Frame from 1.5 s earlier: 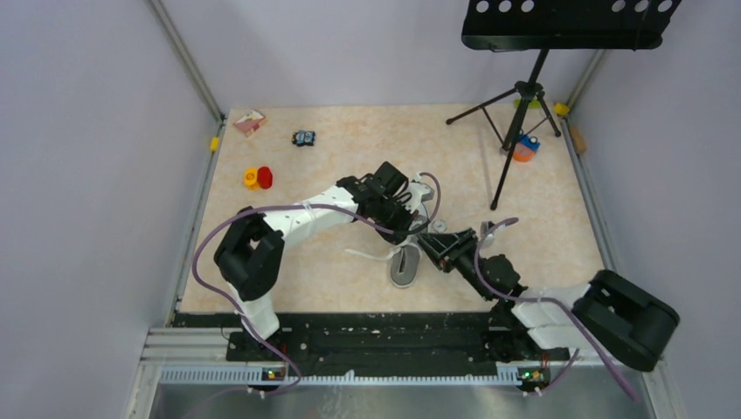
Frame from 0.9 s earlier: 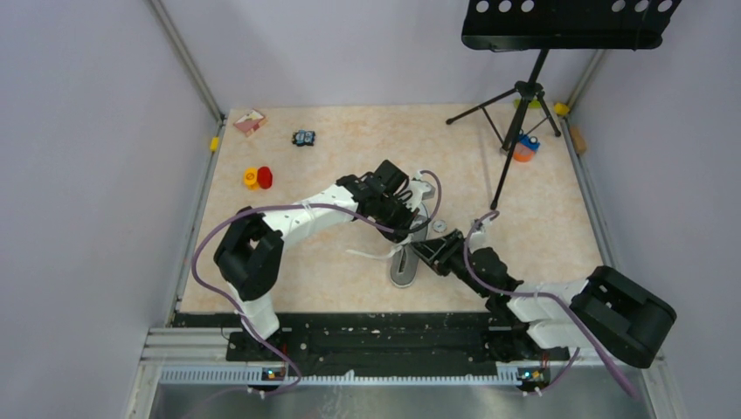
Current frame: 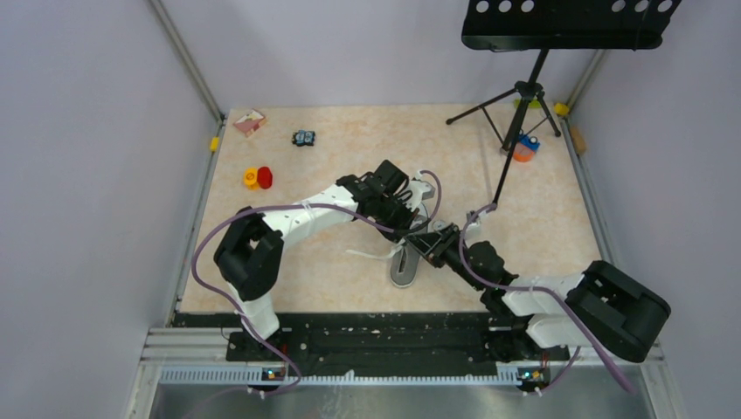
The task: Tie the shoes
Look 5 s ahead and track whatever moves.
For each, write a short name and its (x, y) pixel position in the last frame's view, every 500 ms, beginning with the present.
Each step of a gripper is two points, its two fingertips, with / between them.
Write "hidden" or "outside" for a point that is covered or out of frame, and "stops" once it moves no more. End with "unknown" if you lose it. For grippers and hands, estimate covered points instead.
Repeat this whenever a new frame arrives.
robot's right gripper: (407, 236)/(408, 237) (414, 243)/(414, 243) (415, 243)/(415, 243) (401, 230)/(405, 234) (399, 233)/(399, 233) (408, 241)/(408, 241) (409, 241)/(409, 241) (410, 242)/(410, 242) (410, 244)/(410, 244) (415, 250)/(415, 250) (414, 250)/(414, 250)

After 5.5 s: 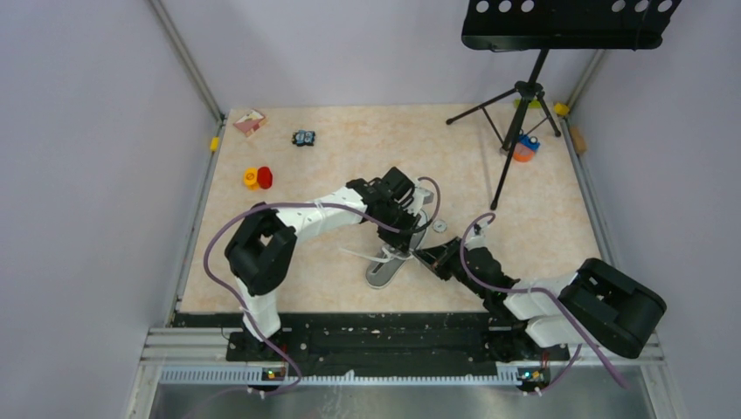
robot's left gripper: (404, 251)/(407, 253) (400, 247)/(406, 251) (400, 249)/(406, 255) (398, 251)/(401, 254) (396, 242)/(396, 242) (397, 229)/(397, 229) (407, 234)/(407, 234) (412, 232)/(412, 232) (410, 232)/(410, 232) (407, 232)/(413, 236) (358, 218)/(386, 228)
robot's right gripper: (415, 251)/(415, 251) (415, 251)/(415, 251) (415, 252)/(415, 252) (415, 252)/(415, 252) (414, 254)/(414, 254) (411, 252)/(411, 252) (413, 246)/(419, 250) (419, 233)/(426, 239) (416, 225)/(420, 234) (413, 221)/(413, 221) (428, 222)/(428, 222)

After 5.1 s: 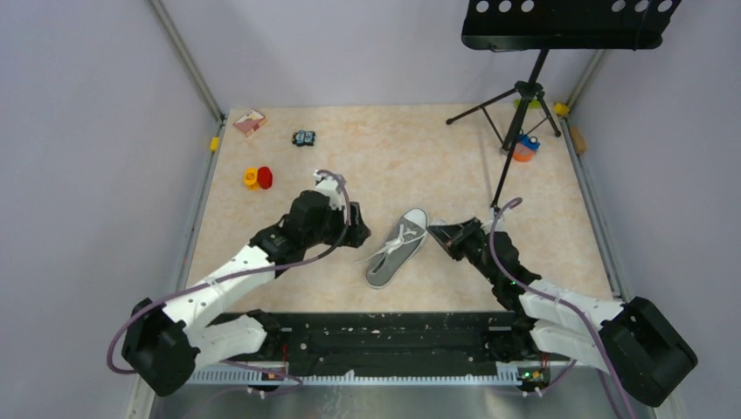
robot's left gripper: (345, 229)/(370, 233) (362, 256)/(381, 260) (390, 259)/(402, 260) (374, 248)/(394, 253) (381, 255)/(393, 264) (381, 256)/(394, 265) (386, 261)/(386, 261) (360, 241)/(360, 241) (345, 242)/(345, 242) (348, 241)/(348, 241) (340, 254)/(340, 254)
robot's right gripper: (430, 227)/(430, 227) (429, 232)/(429, 232) (430, 231)/(430, 231) (430, 231)/(430, 231) (429, 230)/(429, 230) (429, 230)/(429, 230) (429, 230)/(429, 230) (434, 232)/(434, 232) (445, 240)/(445, 240) (455, 215)/(455, 215) (459, 225)/(459, 225)

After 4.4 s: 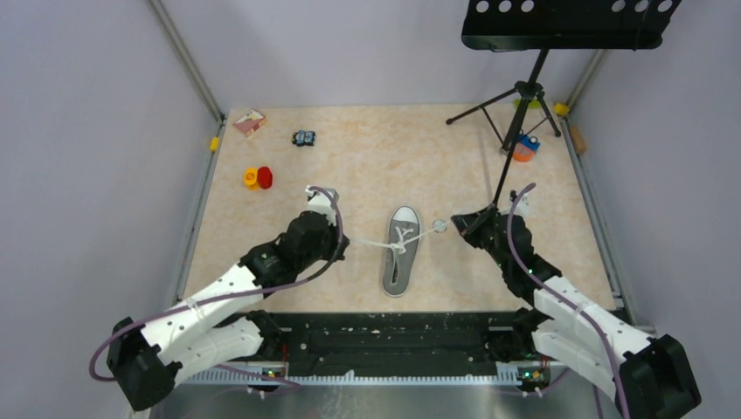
robot's left gripper: (347, 241)/(347, 241) (341, 252)/(341, 252) (350, 271)/(350, 271) (369, 275)/(369, 275) (392, 262)/(392, 262) (432, 234)/(432, 234) (435, 225)/(461, 229) (350, 238)/(377, 225) (353, 258)/(375, 240) (367, 265)/(382, 245) (365, 259)/(377, 236)
robot's right gripper: (455, 217)/(455, 217) (458, 223)/(458, 223) (458, 227)/(458, 227) (378, 181)/(378, 181) (371, 180)/(385, 182) (467, 205)/(485, 214) (479, 231)/(501, 242) (448, 247)/(466, 262) (437, 234)/(450, 247) (443, 238)/(455, 253) (440, 237)/(451, 253)

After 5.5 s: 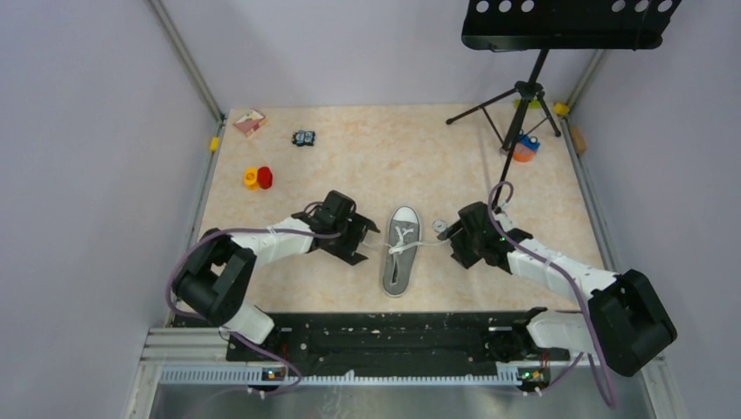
robot's left gripper: (367, 255)/(377, 231) (380, 242)/(380, 242) (384, 230)/(384, 230) (386, 230)/(386, 230) (387, 229)/(387, 229) (381, 232)/(381, 232) (370, 232)/(370, 232) (355, 245)/(355, 245) (353, 243)/(353, 243) (352, 237)/(352, 237) (354, 250)/(354, 250)
robot's right gripper: (440, 237)/(451, 253) (437, 238)/(448, 257) (428, 242)/(436, 260) (421, 239)/(423, 252) (425, 238)/(426, 246) (438, 234)/(438, 234) (454, 222)/(454, 222) (459, 243)/(459, 243) (461, 245)/(461, 245) (464, 238)/(464, 238) (463, 253)/(463, 253)

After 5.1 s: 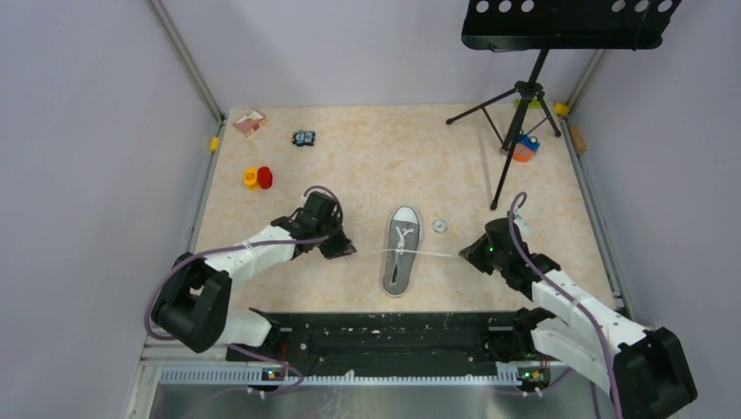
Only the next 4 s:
robot's left gripper: (354, 250)/(354, 250) (362, 235)/(362, 235) (358, 231)/(358, 231) (360, 247)/(360, 247) (362, 246)/(362, 246) (365, 244)/(365, 244) (363, 242)/(363, 242) (364, 242)/(364, 242) (373, 249)/(373, 249)
robot's right gripper: (462, 253)/(462, 253) (447, 225)/(447, 225) (453, 224)/(453, 224) (449, 252)/(461, 256) (397, 244)/(409, 237) (377, 253)/(385, 241) (380, 248)/(382, 246) (377, 243)/(377, 243) (384, 243)/(384, 243)

